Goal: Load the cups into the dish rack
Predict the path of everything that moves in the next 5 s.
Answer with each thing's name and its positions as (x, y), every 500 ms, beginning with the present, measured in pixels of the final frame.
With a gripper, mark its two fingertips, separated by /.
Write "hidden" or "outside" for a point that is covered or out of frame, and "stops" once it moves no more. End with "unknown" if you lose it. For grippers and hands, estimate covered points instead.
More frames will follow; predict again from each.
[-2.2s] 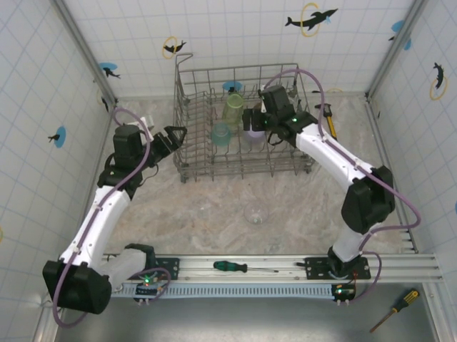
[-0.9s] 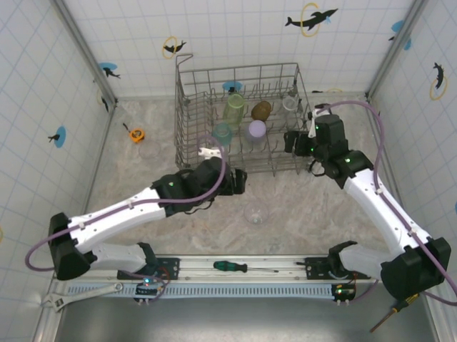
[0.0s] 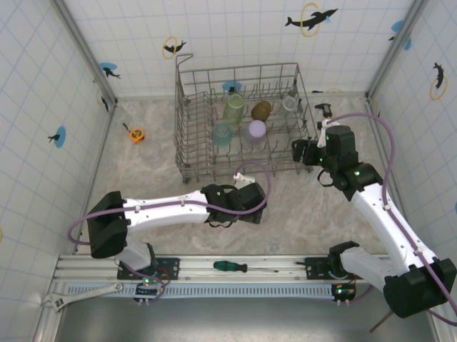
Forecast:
clear plastic cup: (256, 212) hidden (271, 206) (273, 183) (275, 154) (259, 133) (226, 120) (221, 108) (226, 103) stops
robot's left gripper: (234, 204)/(259, 210) (243, 212)/(252, 215) (257, 206)/(258, 207) (283, 185)/(284, 185) (271, 155)/(272, 155) (243, 127)/(244, 127) (216, 123)/(217, 123) (214, 113)/(215, 113) (218, 108)/(218, 108) (219, 108)/(219, 107) (220, 105)/(220, 104)
robot's right gripper: (294, 144)/(321, 145) (295, 149)/(321, 151) (297, 149)/(323, 151) (303, 147)/(329, 150) (307, 143)/(332, 147) (301, 134)/(323, 140) (270, 119)/(287, 124) (248, 105)/(259, 110) (236, 100)/(244, 104) (232, 96)/(234, 102) (230, 92)/(230, 98)

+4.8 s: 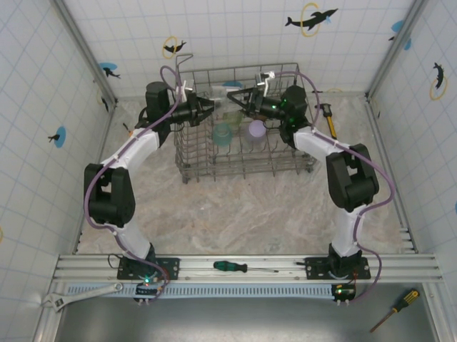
clear plastic cup: (226, 100) (225, 98) (231, 106) (232, 120) (220, 127) (209, 134) (203, 144) (200, 150) (198, 154) (194, 158) (191, 162)
robot's left gripper: (220, 106)/(220, 106) (220, 108)/(221, 102) (213, 103)/(216, 90) (177, 94)/(190, 78) (144, 115)/(161, 99) (138, 138)/(157, 124) stops
robot's right gripper: (229, 94)/(230, 100) (232, 90)/(231, 96) (239, 94)/(244, 98) (230, 114)/(242, 113) (214, 125)/(228, 117) (201, 133)/(214, 125) (193, 147)/(205, 137) (192, 149)/(203, 139) (189, 158)/(200, 147) (187, 163)/(198, 152) (187, 163)/(201, 147)

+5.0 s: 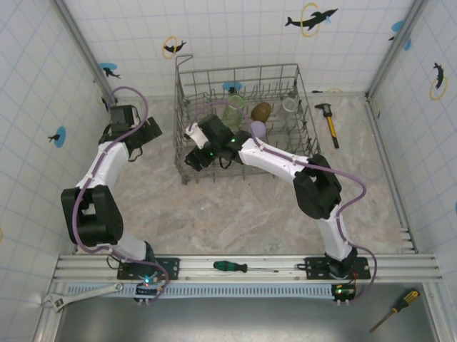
clear plastic cup: (150, 150) (150, 150) (150, 150) (150, 150) (150, 150) (150, 150) (151, 148) (154, 136) (157, 117) (159, 99) (179, 96)
robot's left gripper: (137, 139)/(157, 127) (137, 139)/(157, 127) (135, 140)/(156, 128) (137, 145)/(158, 133) (149, 150)/(166, 139) (155, 151)/(164, 145) (158, 144)/(158, 143) (157, 131)/(157, 131) (154, 110)/(155, 109) (159, 91)/(160, 91) (180, 88)/(180, 88)
robot's right gripper: (187, 163)/(201, 147) (187, 162)/(204, 144) (202, 155)/(221, 138) (219, 155)/(240, 141) (233, 154)/(254, 141) (242, 150)/(264, 140) (243, 150)/(265, 140) (243, 150)/(264, 141) (242, 151)/(264, 141) (238, 149)/(259, 140) (239, 136)/(258, 133)

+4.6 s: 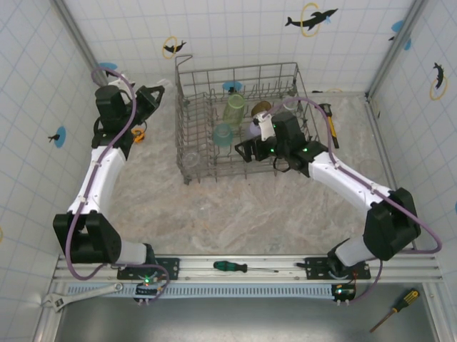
clear plastic cup: (160, 95) (183, 96) (205, 97) (216, 98) (223, 98) (227, 99) (229, 99) (230, 101) (223, 107) (207, 115) (199, 128)
robot's left gripper: (162, 89)/(163, 89) (187, 90)/(187, 90) (204, 92)/(204, 92) (213, 93)/(213, 93) (220, 91)/(220, 91) (225, 92)/(225, 92) (226, 91)/(226, 90) (221, 97)/(222, 82) (179, 89)/(186, 72) (155, 113)/(171, 99) (144, 139)/(163, 127)
robot's right gripper: (237, 147)/(257, 139) (240, 131)/(258, 130) (239, 114)/(250, 119) (236, 103)/(244, 110) (235, 93)/(239, 102) (235, 88)/(237, 97) (237, 87)/(237, 95) (239, 90)/(241, 96) (227, 104)/(236, 107) (198, 116)/(212, 110) (193, 130)/(207, 121)

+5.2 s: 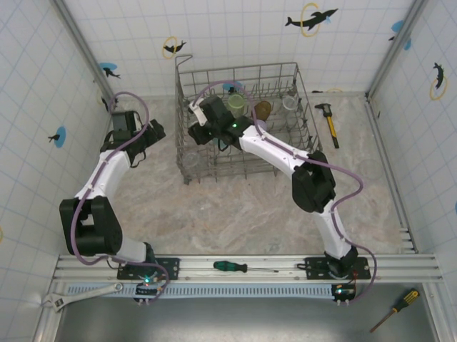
clear plastic cup: (368, 169) (368, 169) (368, 169) (368, 169) hidden hidden (368, 169) (368, 169) (368, 169) (355, 138) (343, 108)
robot's left gripper: (142, 141)/(162, 128) (142, 140)/(162, 128) (143, 140)/(163, 128) (143, 140)/(163, 128) (143, 140)/(162, 127) (141, 137)/(161, 124) (144, 133)/(163, 121) (146, 132)/(165, 120) (147, 131)/(165, 119) (147, 131)/(165, 119) (142, 125)/(161, 113)
robot's right gripper: (191, 132)/(204, 123) (188, 136)/(201, 126) (187, 140)/(200, 131) (182, 139)/(200, 126) (197, 119)/(219, 106) (258, 98)/(287, 92) (339, 121)/(367, 131) (349, 149)/(370, 159) (353, 161)/(361, 165) (358, 151)/(359, 151) (348, 105)/(349, 105)

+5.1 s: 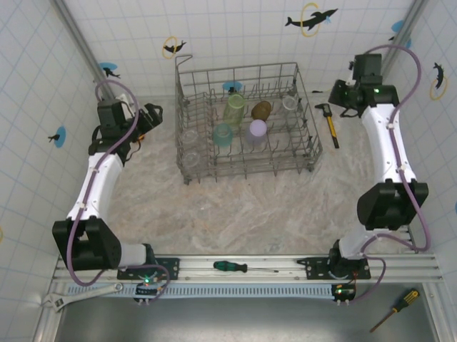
clear plastic cup: (340, 102) (304, 96) (268, 90) (241, 84) (231, 81) (230, 81) (230, 82) (213, 89) (202, 103) hidden hidden
robot's left gripper: (142, 122)/(161, 109) (153, 108)/(166, 92) (173, 88)/(181, 70) (198, 87)/(202, 66) (218, 85)/(219, 66) (219, 84)/(220, 70) (222, 88)/(225, 75) (196, 76)/(209, 68) (187, 87)/(205, 87) (186, 98)/(203, 100) (187, 105)/(204, 107)
robot's right gripper: (339, 95)/(340, 96) (291, 89)/(292, 89) (262, 86)/(262, 86) (248, 79)/(248, 79) (239, 78)/(239, 78) (237, 79)/(237, 79) (236, 79)/(236, 81) (261, 88)/(265, 93) (268, 106)/(279, 110) (274, 113)/(286, 117) (278, 118)/(290, 122)

